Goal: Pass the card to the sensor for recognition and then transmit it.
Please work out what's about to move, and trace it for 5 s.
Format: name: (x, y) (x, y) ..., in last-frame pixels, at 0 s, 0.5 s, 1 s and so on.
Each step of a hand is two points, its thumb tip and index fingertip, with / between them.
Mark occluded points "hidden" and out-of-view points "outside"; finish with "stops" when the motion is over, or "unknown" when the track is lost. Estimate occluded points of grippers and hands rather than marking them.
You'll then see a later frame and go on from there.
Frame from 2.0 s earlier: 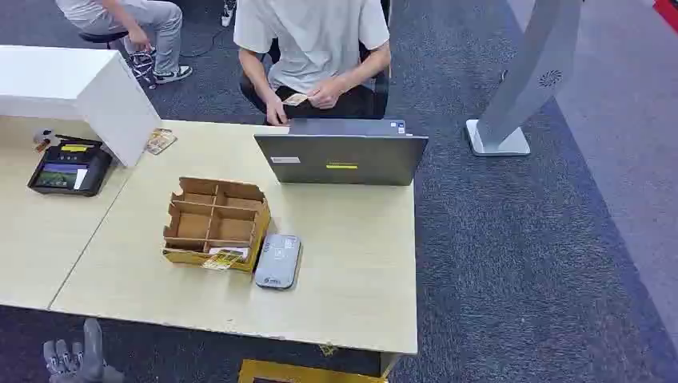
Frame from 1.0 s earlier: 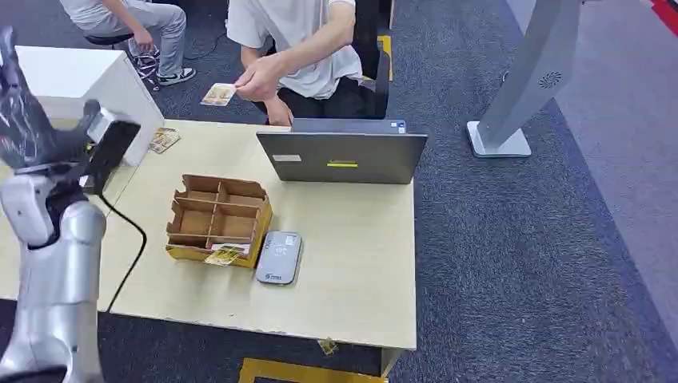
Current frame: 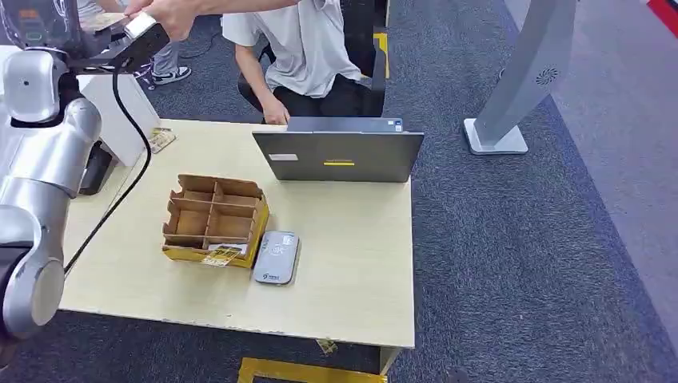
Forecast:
pale printed card: (103, 21) (107, 8) hidden hidden hidden hidden hidden (293, 235) (288, 236) (284, 237) (281, 238)
robot hand: outside outside outside outside (220, 151)/(224, 142) (260, 194)/(263, 185) (283, 222)/(287, 212) (292, 237)/(296, 227) (289, 238)/(292, 227) (285, 239)/(288, 227) (283, 239)/(286, 227)
human hand on the left: (288, 115)/(285, 124) (288, 115)/(285, 124) (292, 112)/(290, 121) (297, 106)/(298, 115) (303, 100)/(307, 110) (304, 99)/(308, 112) (302, 100)/(306, 113) (300, 102)/(302, 113) stops
human hand on the right: (126, 13)/(129, 21) (124, 7)/(129, 14) (160, 23)/(164, 31) (223, 55)/(223, 63) (285, 87)/(282, 95) (296, 94)/(292, 102) (295, 94)/(293, 101) (294, 96)/(292, 103) stops

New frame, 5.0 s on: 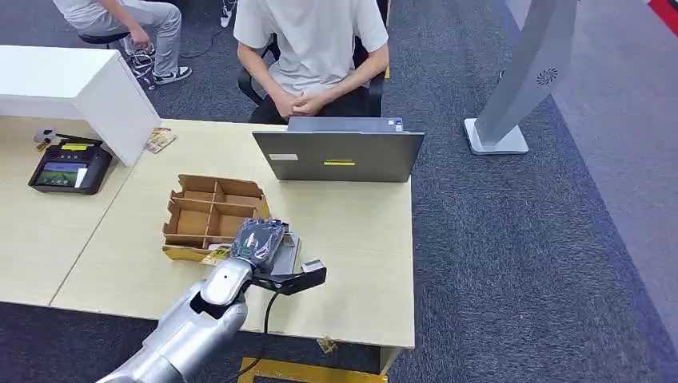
pale printed card: (281, 238) (282, 237) (271, 162) (235, 89) (195, 58) (237, 114) (262, 147) stops
robot hand: (283, 239)/(286, 227) (284, 237)/(287, 225) (269, 166)/(272, 156) (231, 92)/(233, 80) (192, 62)/(194, 48) (198, 84)/(197, 34) (216, 109)/(212, 40) (229, 186)/(227, 123) (233, 253)/(234, 197) (232, 261)/(236, 205) (232, 270)/(238, 214)
human hand on the left: (299, 103)/(298, 114) (297, 105)/(293, 117) (295, 114)/(289, 124) (296, 114)/(290, 124) (295, 114)/(290, 124) (294, 113)/(288, 124) (286, 111)/(277, 123) (285, 101)/(284, 113) (292, 94)/(294, 108) (290, 95)/(289, 110) (288, 96)/(284, 112)
human hand on the right: (296, 99)/(292, 108) (295, 100)/(290, 109) (288, 75)/(282, 90) (237, 42)/(235, 81) (200, 55)/(198, 65) (238, 95)/(238, 106) (265, 110)/(267, 127) (274, 98)/(275, 111) (279, 87)/(280, 99) (281, 89)/(281, 102) (284, 92)/(282, 106)

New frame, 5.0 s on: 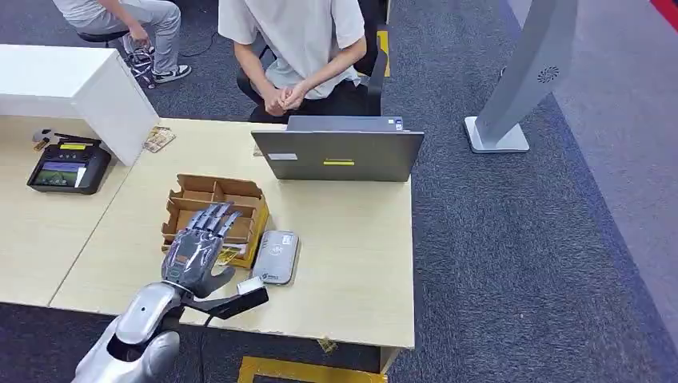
robot hand: (232, 270)/(238, 214) (229, 270)/(234, 213) (226, 269)/(231, 212) (223, 269)/(227, 211) (221, 268)/(224, 210) (221, 268)/(223, 210) (221, 268)/(222, 210) (221, 268)/(222, 210) (221, 268)/(222, 210) (221, 268)/(222, 210) (220, 263)/(226, 250)

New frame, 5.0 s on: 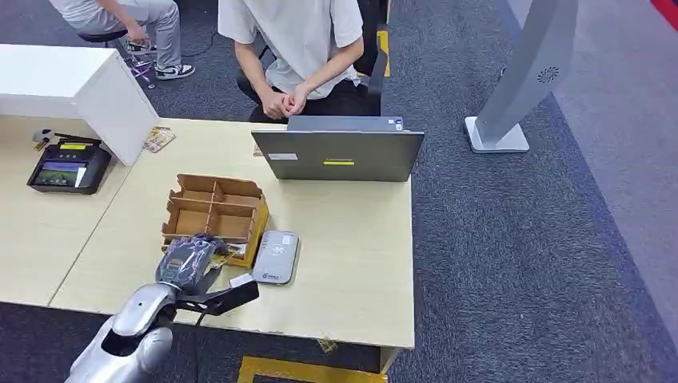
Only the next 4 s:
yellow printed card: (218, 257) (219, 259) (218, 258) (218, 257) (207, 224) (195, 214) (190, 190) (188, 158) (186, 126)
robot hand: (220, 263)/(226, 250) (220, 263)/(227, 253) (220, 262)/(226, 253) (219, 261)/(225, 251) (210, 229)/(211, 219) (202, 217)/(201, 208) (194, 188)/(191, 169) (184, 147)/(180, 112) (175, 105)/(169, 56)
human hand on the right: (285, 97)/(284, 110) (285, 97)/(284, 110) (271, 100)/(269, 113) (253, 103)/(251, 116) (243, 107)/(239, 120) (231, 113)/(215, 128) (219, 113)/(204, 128) (208, 110)/(202, 124) (197, 107)/(199, 119)

